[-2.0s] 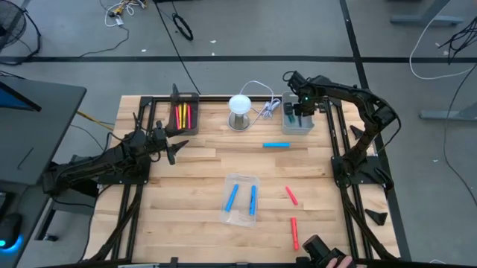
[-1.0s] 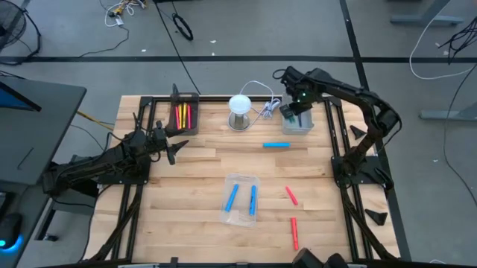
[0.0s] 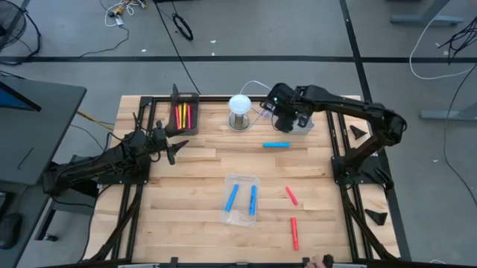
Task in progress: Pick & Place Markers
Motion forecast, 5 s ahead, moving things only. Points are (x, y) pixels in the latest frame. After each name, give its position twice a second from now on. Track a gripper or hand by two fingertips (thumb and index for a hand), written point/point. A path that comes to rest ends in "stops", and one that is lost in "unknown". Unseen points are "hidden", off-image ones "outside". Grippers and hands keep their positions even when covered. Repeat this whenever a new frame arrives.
robot's right gripper: (280, 116)/(277, 114) (289, 131)/(284, 131) (295, 153)/(289, 154) (289, 177)/(284, 180) (288, 189)/(284, 191) (293, 189)/(288, 191) (294, 194)/(289, 196) (291, 197)/(290, 197) (289, 191)/(289, 191) (290, 189)/(289, 189) (294, 195)/(289, 191)

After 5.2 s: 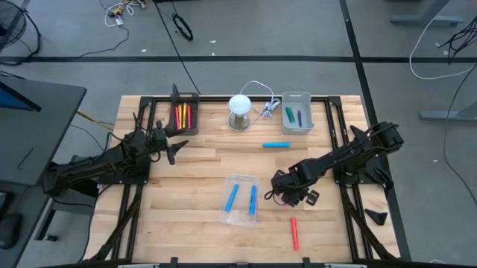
small pink marker: (288, 197) (289, 197) (289, 195) (287, 188) (285, 178) (283, 168) hidden hidden (297, 120) (299, 115) (298, 116)
robot's right gripper: (294, 196)/(287, 192) (293, 195)/(288, 192) (292, 194)/(291, 193) (291, 188)/(290, 187) (286, 183)/(286, 182) (283, 177)/(283, 176) (284, 166)/(285, 165) (289, 142)/(290, 142) (298, 119)/(298, 119) (299, 112)/(300, 112) (298, 115)/(298, 115)

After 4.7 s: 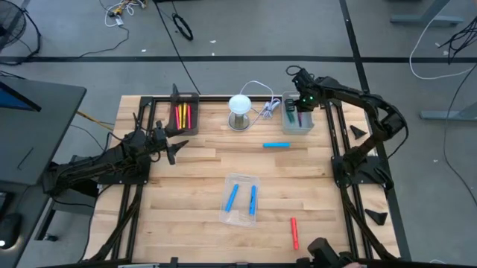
human hand: (347, 266)/(359, 264) (336, 262)/(352, 259) (326, 258)/(345, 253) outside outside outside outside outside outside outside outside
robot's right gripper: (299, 111)/(299, 111) (297, 118)/(298, 118) (297, 117)/(300, 117) (294, 115)/(301, 115) (294, 108)/(299, 106) (287, 126)/(290, 121) (286, 138)/(286, 132) (283, 143)/(283, 137) (284, 148)/(284, 142) stops

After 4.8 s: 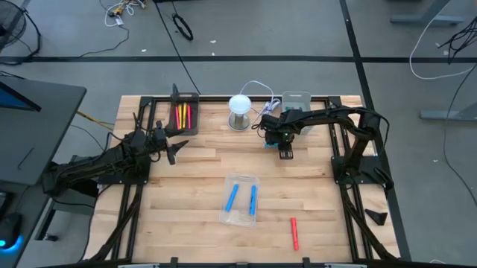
light blue marker: (278, 145) (282, 147) (285, 148) (289, 150) (292, 154) (285, 164) (265, 180) (252, 192) (244, 199) (240, 200) (238, 199)
robot's right gripper: (283, 148)/(282, 143) (283, 149)/(283, 146) (291, 153)/(291, 150) (291, 154)/(292, 152) (292, 155)/(294, 153) (286, 165)/(289, 164) (262, 179)/(264, 179) (253, 198)/(256, 198) (242, 205)/(245, 205) (238, 201)/(240, 201) (233, 201)/(241, 201)

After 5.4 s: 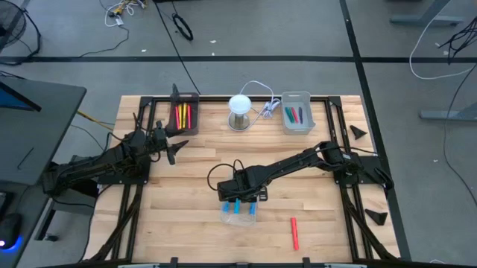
light blue marker: (238, 199) (244, 199) stops
robot's right gripper: (235, 199)/(244, 199) (239, 192)/(248, 190) (245, 192)/(246, 182) (249, 191)/(242, 184) (271, 195)/(261, 192) (297, 206)/(287, 205) (299, 216)/(289, 215) (298, 224)/(288, 223) (296, 222)/(288, 221) (295, 224)/(292, 224) (295, 227)/(293, 225)

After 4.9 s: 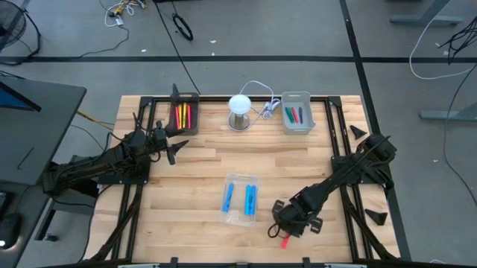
large red marker: (288, 233) (282, 226) (274, 213) (261, 201) (249, 197) (238, 195) (241, 196) (238, 194) (238, 195) stops
robot's right gripper: (295, 225)/(292, 224) (294, 230)/(292, 227) (279, 221)/(280, 219) (266, 206)/(268, 205) (250, 204)/(252, 204) (237, 205)/(240, 206) (239, 203)/(242, 203) (238, 202)/(241, 202) (230, 205)/(236, 205) (240, 202)/(245, 200) (236, 185)/(239, 180)

